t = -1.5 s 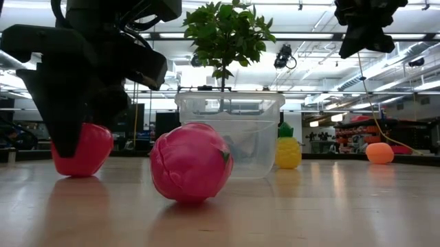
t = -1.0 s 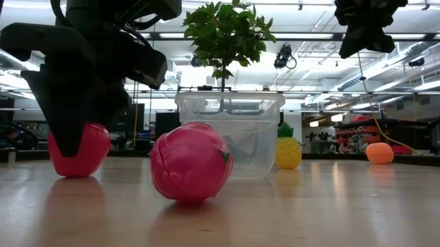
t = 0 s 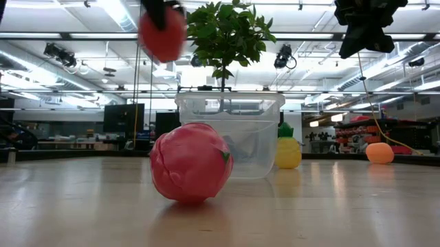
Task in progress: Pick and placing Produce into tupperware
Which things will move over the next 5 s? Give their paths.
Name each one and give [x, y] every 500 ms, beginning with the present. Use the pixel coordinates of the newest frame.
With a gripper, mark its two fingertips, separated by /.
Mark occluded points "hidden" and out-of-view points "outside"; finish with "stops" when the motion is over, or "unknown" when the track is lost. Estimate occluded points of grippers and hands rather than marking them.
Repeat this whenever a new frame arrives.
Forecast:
red toy apple: [162, 34] [188, 58] [213, 82] [216, 89] [215, 91] [212, 93] [208, 94] [218, 109] [230, 128] [243, 147] [243, 147]
robot's left gripper: [176, 55]/[168, 31] [231, 78]/[235, 61] [220, 96]/[219, 83] [220, 104]/[219, 93] [220, 104]/[219, 93] [215, 106]/[212, 95] [214, 106]/[211, 96] [215, 106]/[211, 95] [216, 106]/[213, 94] [216, 106]/[212, 93] [232, 84]/[231, 80]

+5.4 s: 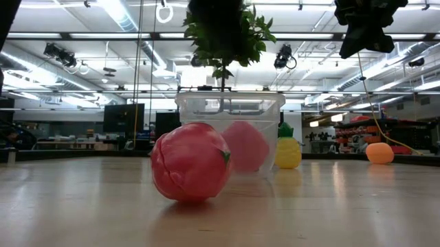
robot's left gripper: [247, 56]/[247, 56] outside outside [145, 43]/[145, 43] [133, 32]/[133, 30] [136, 40]/[136, 37] [137, 45]/[137, 43] stops
robot's right gripper: [341, 56]/[343, 59] [340, 56]/[342, 59] [341, 55]/[343, 58] [337, 55]/[339, 58] [367, 61]/[369, 64] [388, 66]/[387, 68] [370, 119]/[370, 119] [362, 123]/[379, 124] [358, 139]/[382, 138] [369, 154]/[399, 150] [367, 157]/[400, 155]

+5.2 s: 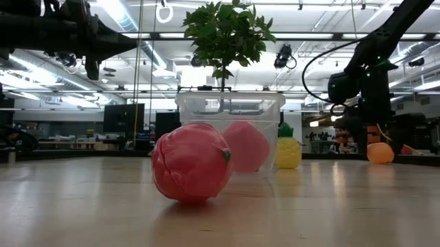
toy orange: [380, 153] [380, 153] [379, 153] [371, 118] [330, 42] hidden hidden hidden [224, 69] [237, 109] [239, 125]
robot's right gripper: [365, 158]/[398, 157] [365, 160]/[395, 160] [367, 160]/[390, 159] [355, 120]/[377, 125] [327, 26]/[340, 43] outside/[271, 5] outside outside/[204, 23] [223, 77]/[229, 93] [226, 118]/[231, 126] [229, 124]/[233, 130]

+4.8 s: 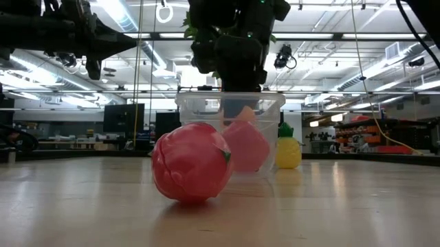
toy orange: [238, 121] [242, 131] hidden hidden hidden hidden hidden hidden hidden hidden hidden
robot's right gripper: [227, 124]/[232, 131] [233, 124]/[236, 131] [236, 110]/[239, 118] [277, 30]/[279, 50] outside/[335, 34] outside outside outside outside outside outside

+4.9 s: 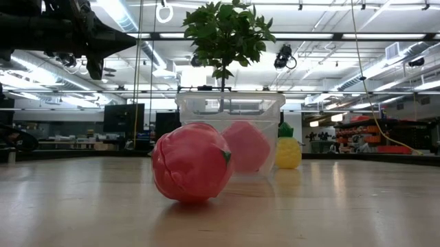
green toy watermelon: hidden hidden hidden hidden hidden hidden hidden hidden [260, 43] [218, 70] [222, 102]
robot's right gripper: outside outside outside outside outside outside outside outside [227, 10]/[244, 45] [216, 68]/[227, 87] [219, 102]/[229, 113]

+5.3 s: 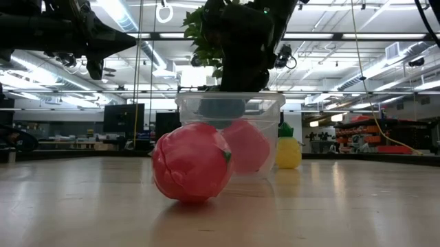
green toy watermelon: [222, 107] [241, 100] [237, 85] [229, 93] [222, 100] [225, 111] [216, 140] [214, 145] stops
robot's right gripper: [221, 107]/[229, 115] [244, 99]/[243, 107] [242, 82]/[241, 94] [233, 93]/[233, 102] [224, 99]/[226, 108] [229, 100]/[230, 109] [229, 100]/[231, 109] [243, 54]/[246, 69] [212, 6]/[225, 41] [296, 36]/[306, 66] [320, 82]/[326, 104]

